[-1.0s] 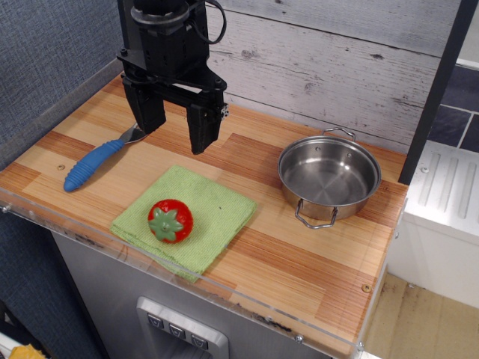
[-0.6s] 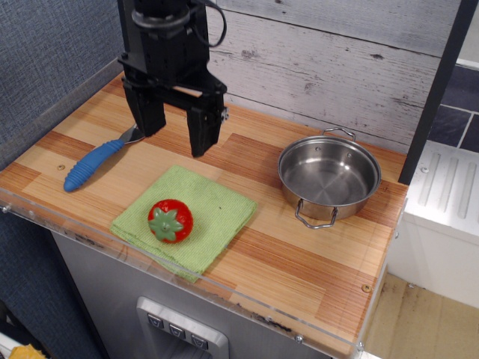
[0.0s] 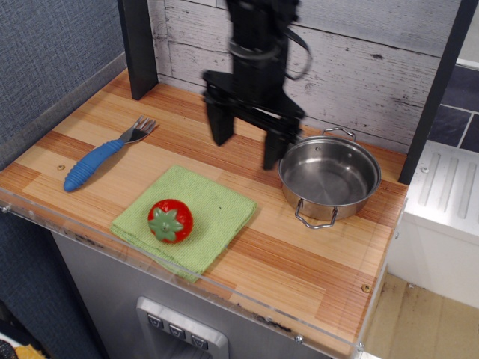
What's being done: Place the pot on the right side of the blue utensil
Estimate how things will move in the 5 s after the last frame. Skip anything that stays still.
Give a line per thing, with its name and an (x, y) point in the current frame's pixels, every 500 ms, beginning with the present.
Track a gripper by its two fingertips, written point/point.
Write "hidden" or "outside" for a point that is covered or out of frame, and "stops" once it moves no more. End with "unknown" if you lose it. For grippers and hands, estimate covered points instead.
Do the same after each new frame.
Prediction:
silver pot: (329, 178) (329, 178) (329, 178) (325, 180) (260, 140) (199, 140) (195, 132) (191, 132) (186, 132) stops
black robot gripper: (221, 143)/(270, 168) (245, 158)/(281, 176) (269, 173)/(292, 184) (271, 166)/(281, 170) (210, 127)/(219, 132) (152, 132)/(161, 135) (149, 126)/(158, 130) (143, 128)/(158, 132) (137, 129)/(158, 135) (158, 82)/(200, 102) (170, 104)/(219, 126)

